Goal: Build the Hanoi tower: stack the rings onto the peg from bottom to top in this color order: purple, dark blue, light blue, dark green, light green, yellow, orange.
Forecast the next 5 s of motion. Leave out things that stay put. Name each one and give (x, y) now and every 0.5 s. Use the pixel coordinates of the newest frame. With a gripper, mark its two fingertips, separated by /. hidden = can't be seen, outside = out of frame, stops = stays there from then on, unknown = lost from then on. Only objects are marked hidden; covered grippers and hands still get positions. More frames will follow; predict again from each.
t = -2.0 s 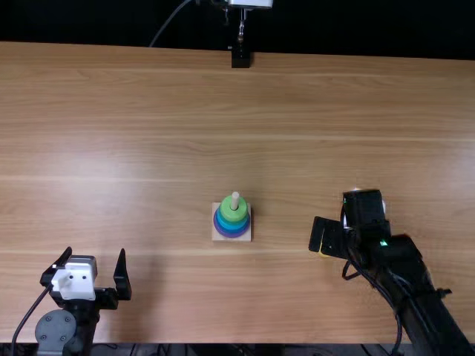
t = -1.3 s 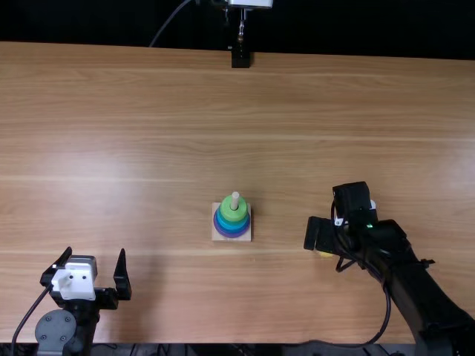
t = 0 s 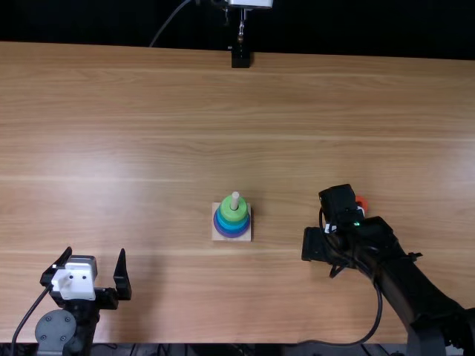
robot's right gripper: (306, 245)/(339, 248) (312, 244)/(333, 246) (304, 238)/(326, 239) (283, 211)/(307, 209) (255, 197)/(280, 192) (224, 201)/(249, 193) (221, 201)/(245, 193) (219, 202)/(243, 194) (208, 200)/(247, 187) (253, 149)/(299, 149) (308, 165)/(352, 176)

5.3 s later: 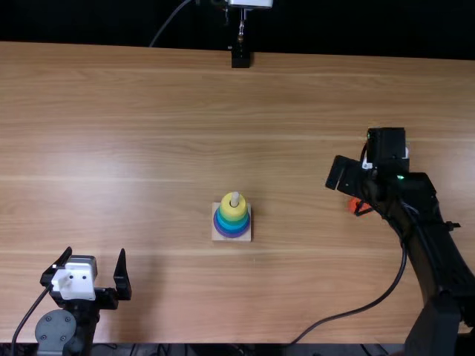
robot's right gripper: (331, 167)/(373, 179) (340, 177)/(381, 191) (335, 191)/(376, 201) (333, 196)/(373, 206) (338, 197)/(367, 204) (343, 197)/(362, 201) (322, 193)/(343, 194) (281, 187)/(303, 182) (244, 197)/(266, 188) (229, 205)/(250, 194) (217, 197)/(239, 186)

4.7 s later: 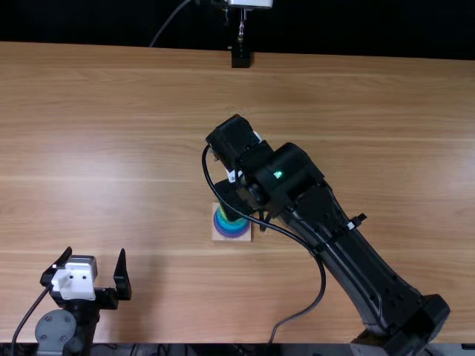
robot's right gripper: (223, 200)/(244, 189) (218, 197)/(239, 186) (217, 197)/(239, 186) (220, 201)/(240, 190) (215, 209)/(251, 191) (207, 200)/(249, 179) (216, 185)/(236, 175) (229, 191)/(235, 188) (231, 189)/(232, 189) (231, 188)/(231, 188) (227, 191)/(227, 191)

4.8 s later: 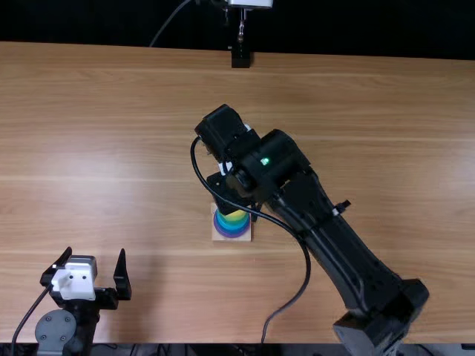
robot's right gripper: (228, 189)/(228, 189) (223, 188)/(228, 186) (216, 189)/(247, 174) (283, 141)/(328, 135) (373, 167)/(425, 174) (357, 220)/(410, 219) (345, 246)/(396, 240) (346, 245)/(396, 241) (341, 247)/(388, 245) stops

